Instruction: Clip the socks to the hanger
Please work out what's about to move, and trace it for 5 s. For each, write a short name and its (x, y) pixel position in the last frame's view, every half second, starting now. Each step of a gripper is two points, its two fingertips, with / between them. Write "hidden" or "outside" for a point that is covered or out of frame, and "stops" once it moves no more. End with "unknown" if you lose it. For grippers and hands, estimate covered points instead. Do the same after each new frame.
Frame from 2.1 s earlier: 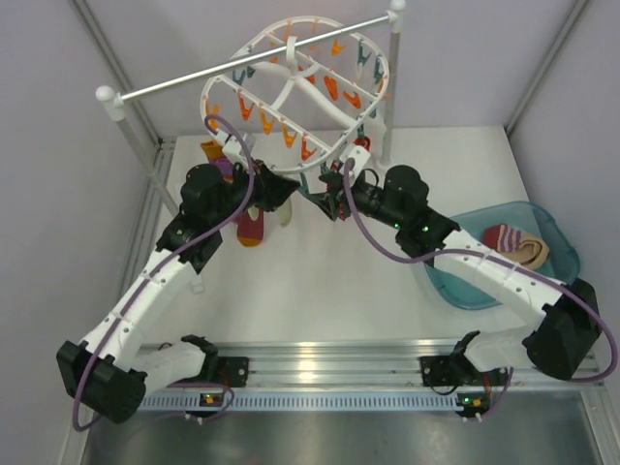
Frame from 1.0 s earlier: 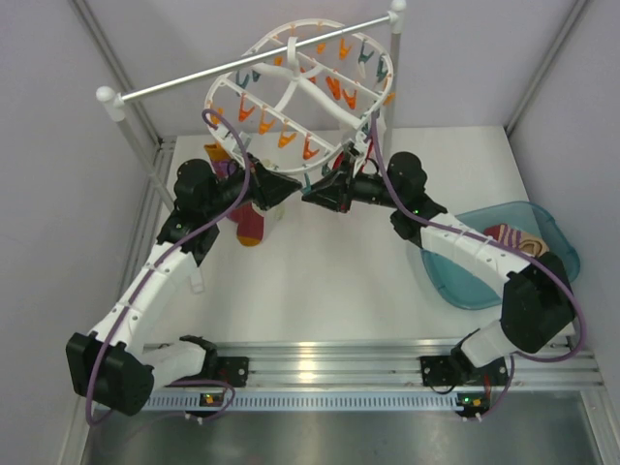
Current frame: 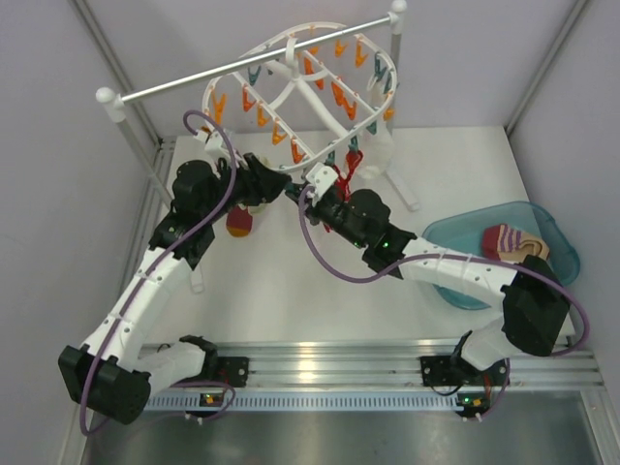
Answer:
beige sock with maroon striped cuff: (517, 245) (517, 245) (517, 245) (517, 245) (517, 245) (517, 245) (517, 246) (517, 246) (528, 236) (538, 200) (454, 201)
robot's left gripper: (272, 177)/(288, 176) (274, 179)/(289, 174) (284, 174)/(285, 174) stops
robot's right gripper: (288, 189)/(290, 187) (291, 187)/(294, 185) (291, 187)/(293, 185) (293, 214)/(312, 186) (392, 217)/(418, 188) (497, 264)/(517, 254) (494, 255)/(510, 238) (501, 250)/(502, 249) (527, 218)/(528, 217) (562, 170)/(563, 169) (486, 167)/(486, 166)

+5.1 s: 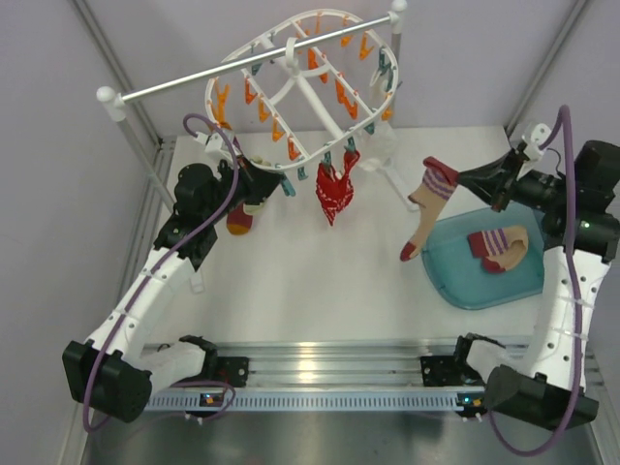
beige sock with maroon striped cuff: (429, 202) (369, 232) (337, 234) (320, 235) (316, 228) (316, 228) (317, 230) (316, 232) (313, 228) (313, 226) (310, 223)
robot's right gripper: (455, 175)/(456, 174) (370, 216)/(371, 215) (325, 219)/(326, 219) (319, 207)/(321, 206) (313, 204)/(314, 203) (314, 204)/(315, 204) (316, 207)/(317, 207) (310, 208)/(312, 207) (310, 204)/(311, 204) (313, 202)/(314, 201) (305, 196)/(307, 196)

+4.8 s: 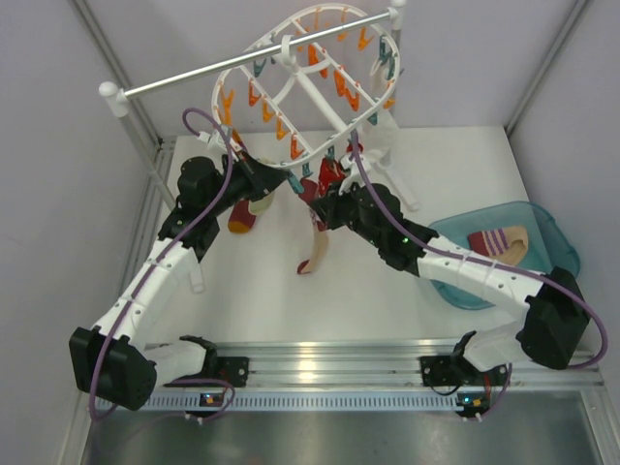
beige sock with maroon striped cuff: (313, 225) (307, 221) (305, 220) (298, 227) (299, 229) (296, 228) (289, 222) (290, 222) (290, 221) (286, 223) (288, 227)
white round clip hanger: (305, 85) (305, 85) (294, 88) (303, 87) (304, 88) (300, 90) (299, 91) (298, 91) (297, 89) (293, 92) (287, 93)
robot's left gripper: (288, 173)/(288, 173) (287, 173)/(288, 172) (283, 174)/(290, 170) (280, 171)/(284, 170) (281, 172)/(285, 171) (277, 173)/(282, 170) (274, 174)/(284, 169) (272, 174)/(282, 170) (270, 176)/(281, 173) (271, 173)/(282, 179) (294, 175)/(302, 179)
robot's right gripper: (311, 201)/(312, 201) (302, 195)/(303, 195) (300, 195)/(301, 195) (320, 190)/(328, 185) (300, 190)/(309, 180) (294, 175)/(305, 164) (308, 191)/(322, 176) (300, 190)/(313, 174) (296, 173)/(301, 167) (298, 169)/(301, 164) (298, 182)/(301, 178)

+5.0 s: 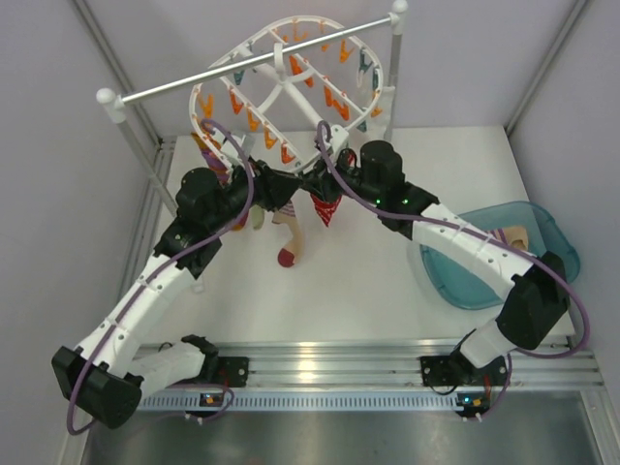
beige sock with maroon striped cuff: (288, 227) (287, 230) (287, 226) (285, 222) (287, 220) (291, 218) (289, 217) (290, 217) (287, 208) (287, 201) (289, 207)
white round clip hanger: (287, 93) (278, 95) (294, 91) (302, 91) (305, 90) (303, 88) (302, 88) (302, 86) (304, 90) stops
robot's left gripper: (294, 175)/(302, 179) (295, 172)/(301, 174) (295, 171)/(300, 171) (291, 168)/(297, 167) (297, 166)/(301, 165) (302, 161)/(302, 161) (305, 162)/(305, 162) (305, 162)/(305, 162) (291, 165)/(302, 161) stops

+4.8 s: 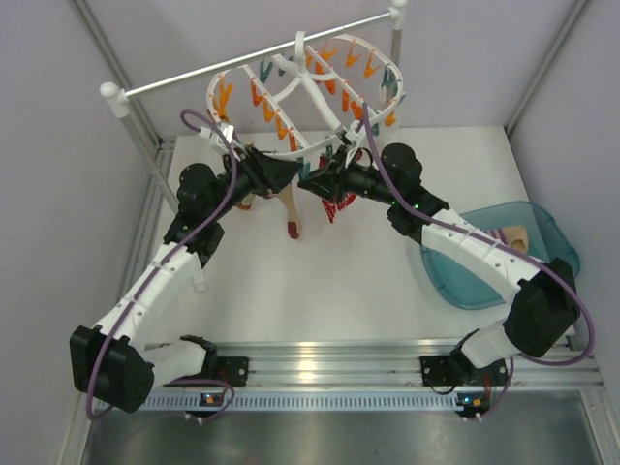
beige sock with maroon striped cuff: (288, 203) (292, 215) (288, 212) (290, 212) (286, 222) (285, 217) stops
white round clip hanger: (305, 94) (304, 94) (304, 92) (304, 90) (301, 86) (300, 85) stops
robot's left gripper: (289, 164)/(302, 163) (296, 166)/(308, 169) (299, 163)/(314, 167) (302, 160)/(311, 161) (300, 161)/(307, 161) (299, 161)/(305, 159) stops
robot's right gripper: (300, 180)/(301, 178) (300, 180)/(301, 178) (300, 180)/(302, 178) (301, 179)/(303, 177) (302, 188)/(311, 176) (305, 179)/(313, 170) (300, 171)/(304, 168) (326, 186)/(341, 167) (480, 233)/(502, 218) (496, 250)/(503, 226) (476, 249)/(478, 229)

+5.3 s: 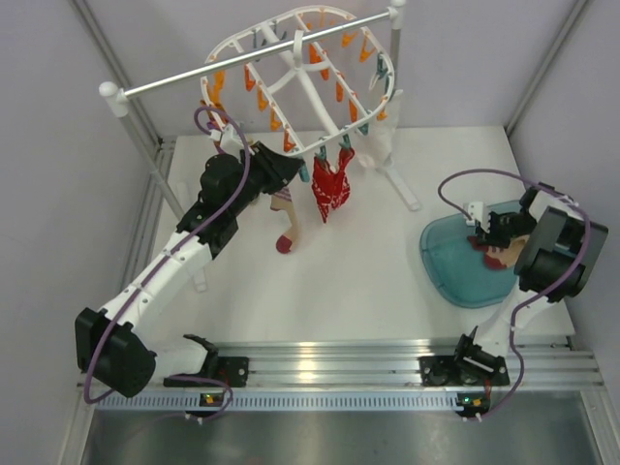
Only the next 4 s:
beige sock with maroon striped cuff: (500, 247) (476, 228) (433, 196) (375, 207) (328, 232) (325, 225) (323, 218) (320, 210) (319, 205)
robot's right gripper: (476, 243)/(476, 242) (479, 203)/(480, 201) (440, 155)/(441, 154) (357, 178)/(357, 177) (322, 187)/(323, 187) (319, 184)/(320, 183) (317, 180)/(317, 179) (315, 175)/(315, 175) (312, 169)/(312, 169)

